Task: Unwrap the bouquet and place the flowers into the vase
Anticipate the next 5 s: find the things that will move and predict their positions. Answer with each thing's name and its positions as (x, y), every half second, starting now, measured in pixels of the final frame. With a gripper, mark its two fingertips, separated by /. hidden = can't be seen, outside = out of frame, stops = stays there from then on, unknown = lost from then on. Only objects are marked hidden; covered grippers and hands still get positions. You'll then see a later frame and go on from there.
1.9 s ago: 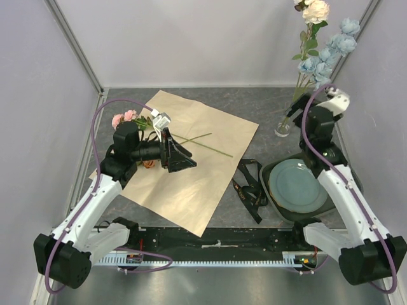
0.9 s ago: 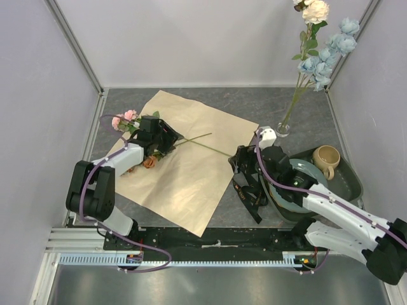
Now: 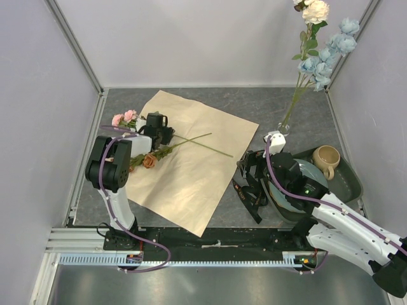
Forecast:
pink flower stem: (163, 132) (160, 121) (171, 87) (188, 97) (205, 108) (251, 99) (307, 83) (352, 68) (356, 58) stops
robot's left gripper: (172, 135)/(173, 131) (171, 121)/(171, 121) (185, 104)/(185, 104) (204, 139)/(204, 139) (206, 143)/(206, 143) (207, 143)/(207, 144) (198, 139)/(205, 149) stops
robot's right gripper: (238, 162)/(258, 158) (239, 164)/(259, 160) (224, 155)/(242, 147) (199, 133)/(205, 130) (203, 130)/(207, 128) (203, 129)/(203, 129) (266, 96)/(266, 96) (348, 67)/(348, 67) (364, 51)/(364, 51) (361, 48)/(361, 48) (359, 49)/(359, 49)

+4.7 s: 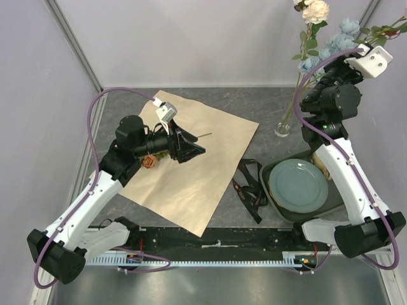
pink flower stem: (354, 57) (352, 57) (351, 57) (350, 57) (346, 54) (341, 52) (332, 49) (320, 46) (314, 46) (313, 48) (312, 51)
robot's right gripper: (361, 47)/(361, 47) (358, 49)/(358, 49) (357, 51)/(357, 51) (357, 51)/(357, 51) (350, 51)/(350, 51) (342, 52)/(342, 52) (329, 55)/(329, 55) (317, 54)/(317, 54) (312, 53)/(312, 53) (311, 55)/(311, 55) (309, 60)/(309, 60)

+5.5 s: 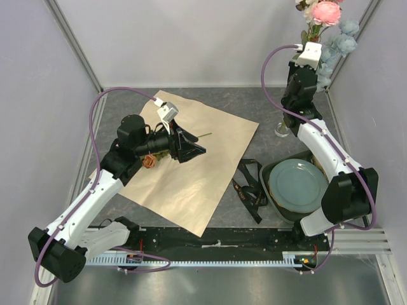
robot's left gripper: (199, 139)/(206, 149) (199, 139)/(206, 149) (199, 139)/(206, 149) (199, 139)/(206, 149) (199, 140)/(206, 150) (200, 140)/(206, 151) (202, 139)/(208, 148) (167, 158)/(176, 147) (173, 155)/(174, 144) (170, 157)/(170, 148) (168, 149)/(167, 140)
robot's right gripper: (307, 64)/(307, 64) (305, 69)/(305, 69) (303, 71)/(306, 71) (301, 72)/(309, 74) (299, 72)/(314, 75) (298, 73)/(320, 77) (287, 86)/(312, 92) (234, 157)/(254, 152) (234, 160)/(254, 153) stops

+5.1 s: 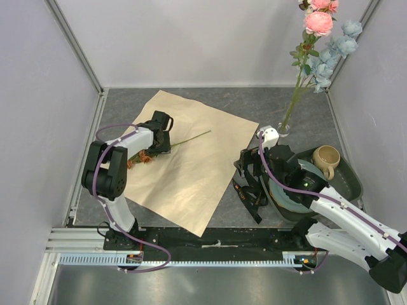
orange rose stem: (154, 152) (155, 149) (174, 135) (194, 120) (203, 115) (202, 116) (254, 83) (305, 51) (307, 47) (300, 51) (301, 52)
robot's left gripper: (168, 150)/(167, 141) (168, 148)/(168, 148) (174, 117)/(174, 117) (200, 134)/(200, 134) (203, 146)/(203, 146) (204, 147)/(204, 147) (199, 143)/(202, 149) stops
robot's right gripper: (235, 163)/(254, 156) (235, 163)/(255, 156) (230, 158)/(249, 150) (209, 136)/(219, 130) (200, 130)/(206, 127) (200, 130)/(201, 130) (234, 106)/(234, 106) (321, 52)/(321, 52) (315, 41)/(315, 41) (300, 51)/(300, 51) (302, 53)/(302, 53)

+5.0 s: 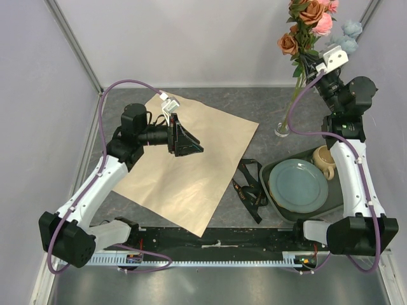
orange rose stem: (301, 51) (301, 52) (300, 53) (299, 52) (299, 53) (297, 57) (298, 59) (298, 61) (297, 63) (296, 68) (293, 74)
robot's right gripper: (302, 53)/(302, 53) (302, 54)/(302, 54) (300, 56)/(300, 56) (300, 53)/(300, 53) (299, 54)/(299, 54) (296, 62)/(296, 62) (296, 65)/(296, 65) (298, 67)/(298, 67) (297, 71)/(297, 71) (295, 74)/(295, 74) (293, 81)/(293, 81)

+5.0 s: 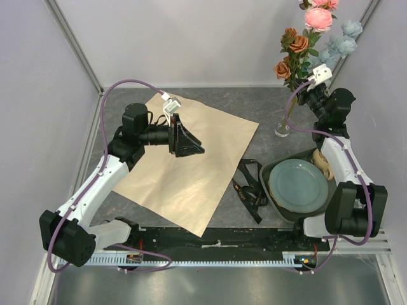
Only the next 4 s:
orange rose stem: (293, 74) (294, 76) (296, 74) (299, 71) (296, 78) (297, 79) (295, 81) stops
robot's right gripper: (293, 80)/(293, 80) (293, 81)/(293, 81) (294, 81)/(294, 81) (297, 80)/(297, 80) (295, 85)/(295, 85) (296, 87)/(296, 87) (291, 91)/(297, 90) (286, 94)/(299, 92) (284, 96)/(302, 93)

